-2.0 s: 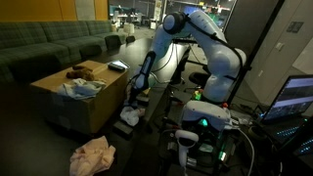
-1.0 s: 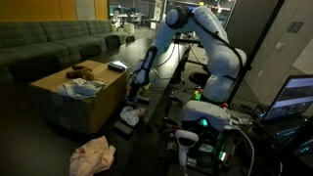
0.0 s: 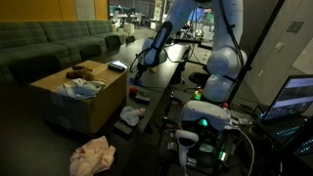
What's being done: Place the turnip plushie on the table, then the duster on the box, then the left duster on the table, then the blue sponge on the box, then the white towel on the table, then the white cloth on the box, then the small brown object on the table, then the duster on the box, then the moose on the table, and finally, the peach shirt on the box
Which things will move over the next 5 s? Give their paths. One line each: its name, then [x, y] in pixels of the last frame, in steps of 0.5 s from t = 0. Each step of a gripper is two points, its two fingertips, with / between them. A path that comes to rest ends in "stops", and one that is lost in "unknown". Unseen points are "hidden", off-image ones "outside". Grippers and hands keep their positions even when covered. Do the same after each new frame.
blue sponge: [136, 82] [129, 68] [119, 63] [117, 65] [115, 67] [111, 69] stops
gripper: [137, 82]/[136, 83] [130, 68]/[129, 70] [120, 63]/[119, 64] [117, 64]/[116, 66] [115, 68]/[114, 70] [112, 68]/[110, 70] [112, 64]/[108, 69] [111, 58]/[106, 64] [110, 53]/[105, 59] [107, 51]/[101, 57] [101, 52]/[95, 59]

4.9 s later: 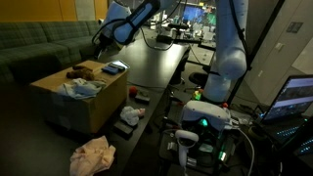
gripper: [102, 52]/[96, 59] [97, 53]/[91, 60] [91, 59]/[86, 66] [93, 68]/[91, 76] [91, 73]/[91, 82] [89, 75]/[88, 85] [88, 81]/[88, 91] [88, 81]/[89, 92] [87, 83]/[88, 90] [85, 85]/[85, 86] [81, 74]/[81, 76]

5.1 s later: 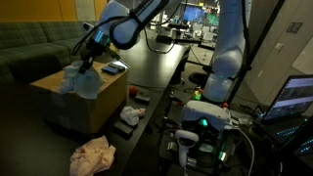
white towel: [82, 80] [93, 69] [112, 65] [127, 67] [133, 79] [138, 92] [139, 99] [138, 103] [139, 105] stops
gripper: [81, 71]/[81, 72] [89, 59]/[89, 59] [111, 49]/[111, 50] [128, 55]/[128, 56] [133, 70]/[133, 70] [135, 83]/[135, 83] [136, 90]/[136, 91] [136, 95]/[136, 96] [137, 91]/[135, 95] [135, 84]/[131, 91] [135, 93]/[132, 99]

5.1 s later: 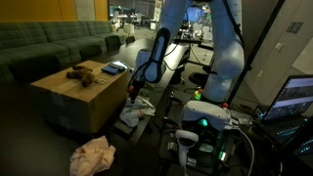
crumpled white and pink cloth: [131, 116] [131, 116] [131, 116] [131, 116] [131, 116] [131, 114] [130, 112] [130, 105] [127, 88] [118, 67] [104, 56]
gripper: [136, 96]/[132, 103] [136, 106]/[132, 114] [134, 111]/[130, 119] [133, 112]/[128, 119] [133, 112]/[129, 119] [132, 116]/[130, 118] [130, 115]/[130, 116] [132, 107]/[132, 107] [128, 90]/[128, 90] [119, 66]/[118, 67] [104, 56]/[104, 56]

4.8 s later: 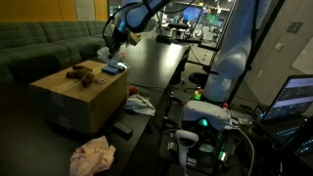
crumpled white and pink cloth: [110, 56] [97, 56] [92, 61] [91, 61] [91, 64] stops
gripper: [111, 58]/[110, 58] [96, 57]/[95, 57] [92, 62]/[91, 62] [91, 62]/[90, 62] [95, 56]/[88, 60] [100, 52]/[92, 58] [105, 57]/[99, 64] [103, 67]/[97, 75] [105, 73]/[100, 81] [104, 76]/[100, 83] [102, 78]/[98, 85]

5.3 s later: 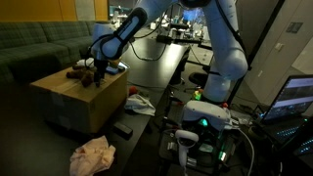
small brown object: [101, 81] [99, 82] [98, 82] [98, 80] [106, 75] [114, 81] [122, 92] [130, 103] [131, 110] [131, 115] [131, 120]
gripper: [102, 78]/[98, 86] [101, 79]/[98, 85] [99, 81]/[99, 82] [100, 81]/[100, 81] [106, 75]/[106, 76] [119, 78]/[119, 78] [129, 92]/[128, 93] [132, 105]/[132, 106] [136, 111]/[135, 112] [133, 113]/[133, 114] [133, 110]/[129, 116]

